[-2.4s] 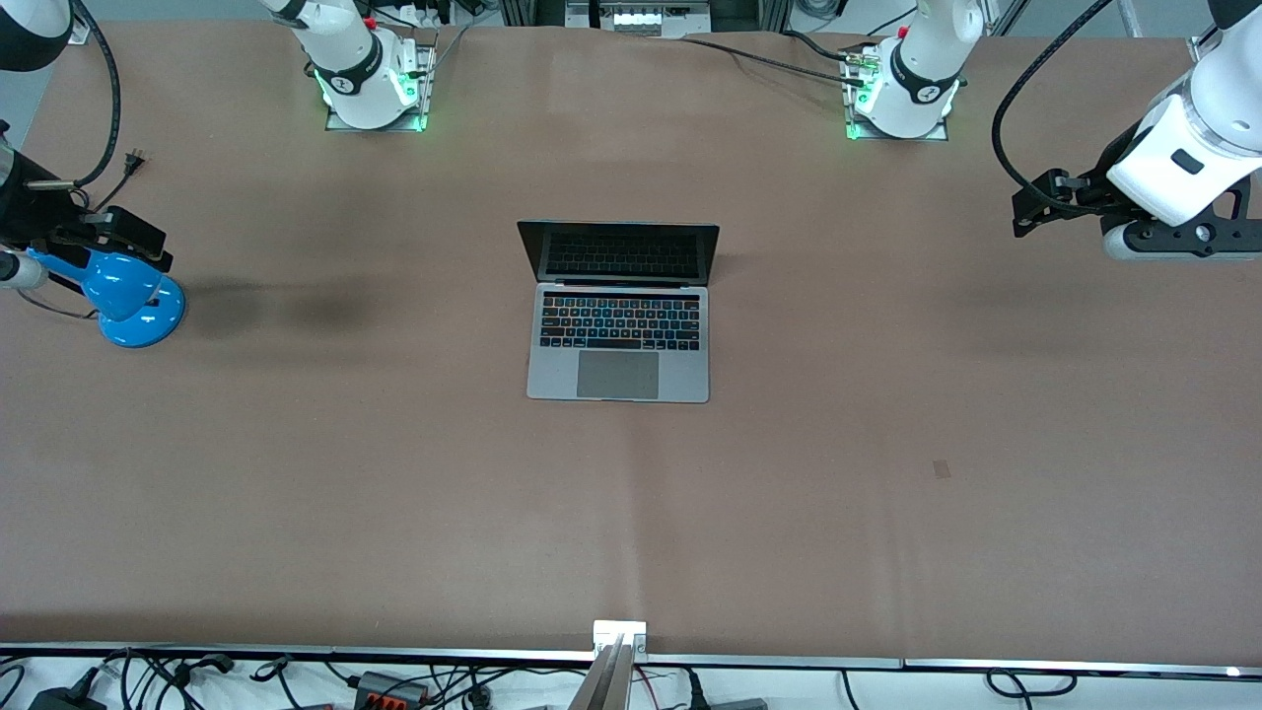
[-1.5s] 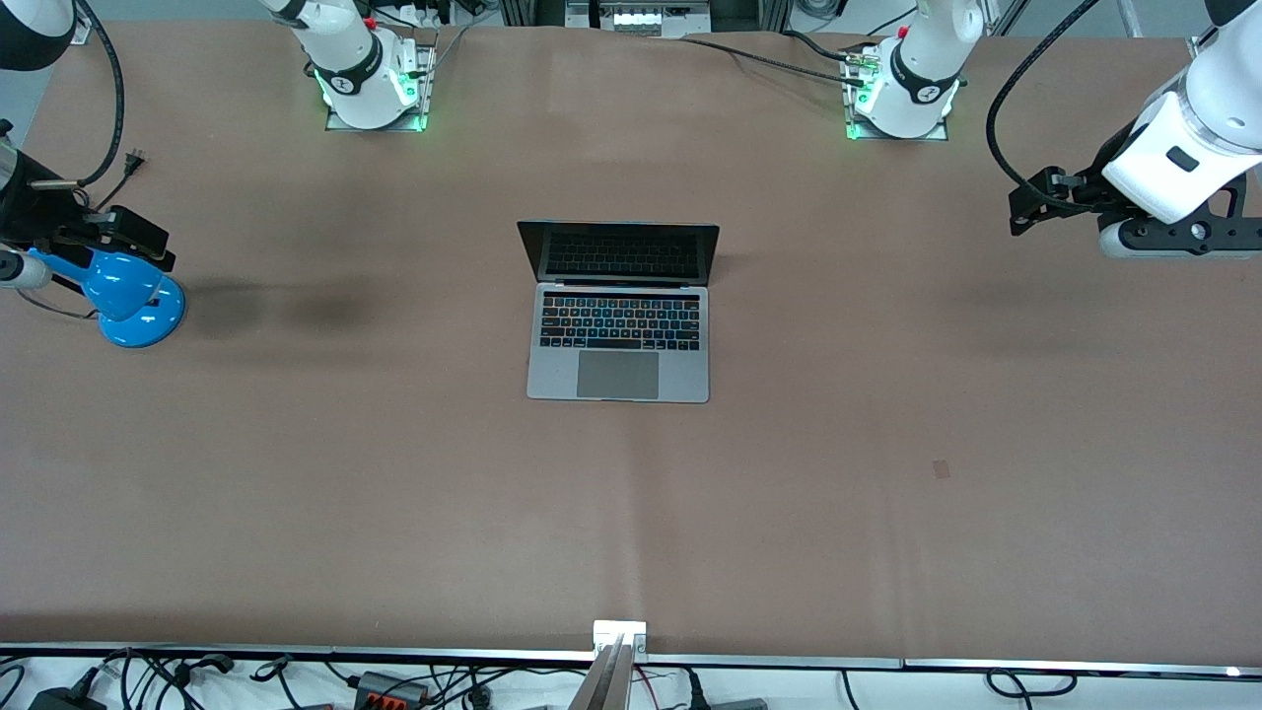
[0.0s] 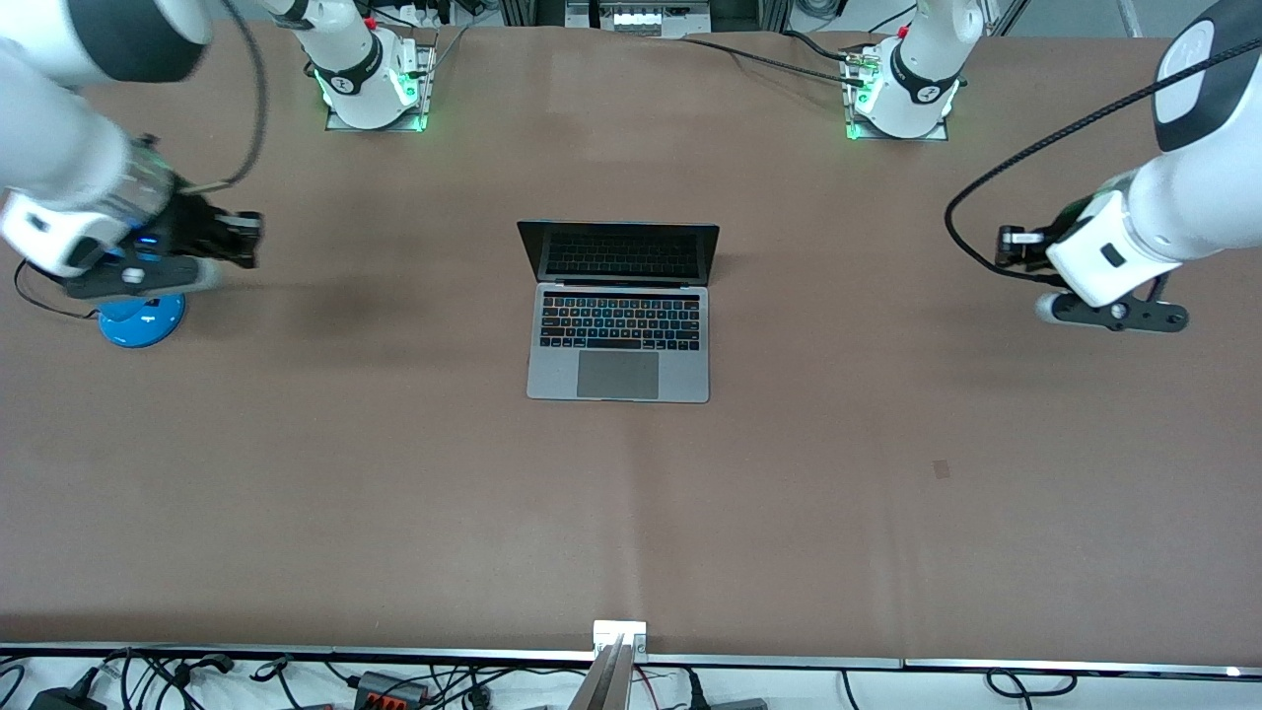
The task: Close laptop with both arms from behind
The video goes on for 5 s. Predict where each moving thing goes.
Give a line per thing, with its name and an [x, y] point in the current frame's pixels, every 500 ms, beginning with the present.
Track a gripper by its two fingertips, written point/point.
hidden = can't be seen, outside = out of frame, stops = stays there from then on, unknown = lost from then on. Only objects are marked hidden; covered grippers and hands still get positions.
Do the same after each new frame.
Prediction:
silver laptop: [619, 312] [619, 312] [619, 312] [619, 312] [619, 312] [619, 314] [619, 315] [619, 324] [619, 335] stops
robot's left gripper: [993, 259]/[1021, 262] [887, 209]/[888, 209] [779, 169]/[779, 170] [743, 158]/[743, 158] [719, 165]/[719, 165] [702, 196]/[703, 197] [690, 223]/[691, 224] [701, 260]/[701, 260] [700, 298]/[701, 298] [701, 332]/[702, 333] [689, 351]/[689, 351]
robot's right gripper: [256, 263]/[256, 263] [372, 266]/[373, 266] [483, 235]/[483, 235] [519, 201]/[520, 201] [529, 184]/[530, 184] [534, 193]/[535, 193] [534, 218]/[534, 217] [536, 247]/[537, 247] [545, 282]/[546, 282] [549, 319]/[549, 319] [552, 342]/[552, 342]

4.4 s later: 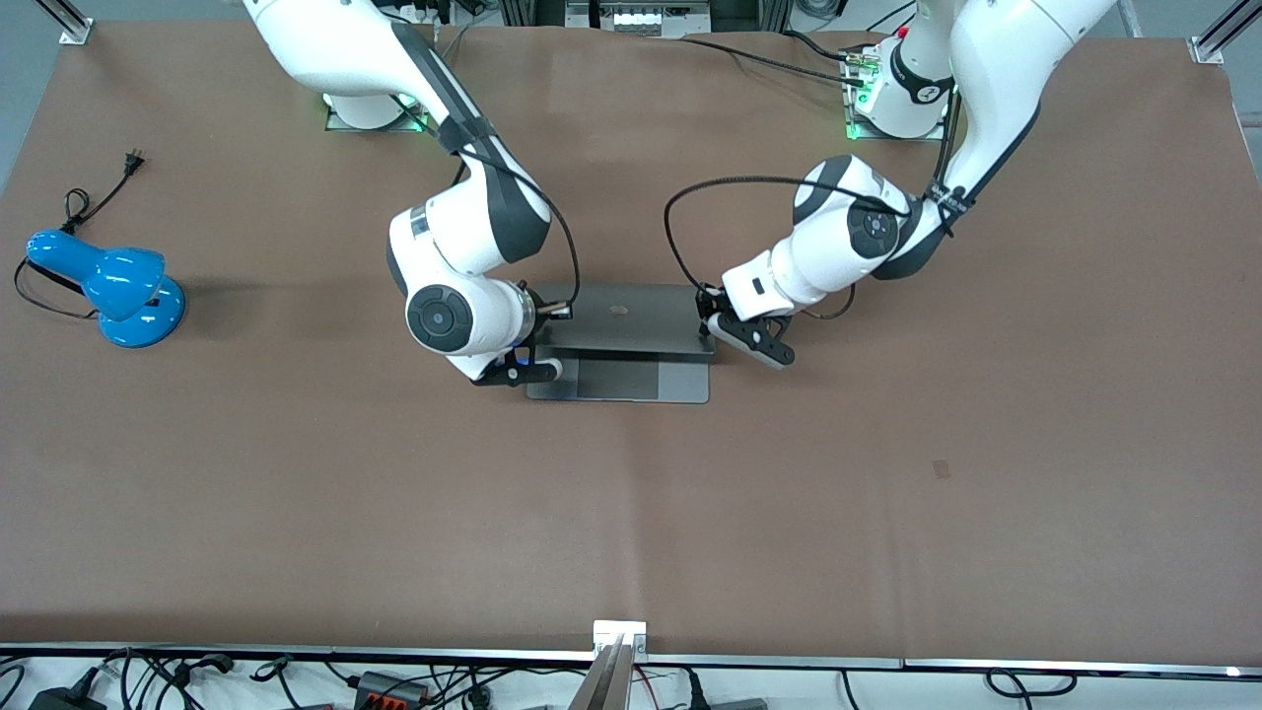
robot's left gripper: [701, 325]/[701, 325] [692, 349]/[692, 349] [690, 360]/[690, 360] [690, 360]/[690, 361] [698, 365]/[699, 366] [727, 340]/[728, 341] [826, 315]/[843, 328] [932, 286]/[990, 325] [988, 256]/[1064, 281] [1050, 278]/[1130, 286] [1063, 249]/[1141, 247]
robot's right gripper: [547, 311]/[548, 311] [551, 338]/[552, 338] [553, 353]/[554, 353] [557, 358]/[558, 358] [557, 358]/[558, 358] [534, 367]/[534, 367] [423, 369]/[424, 369] [347, 360]/[377, 357] [211, 353]/[286, 350] [118, 342]/[194, 348] [71, 331]/[149, 335]

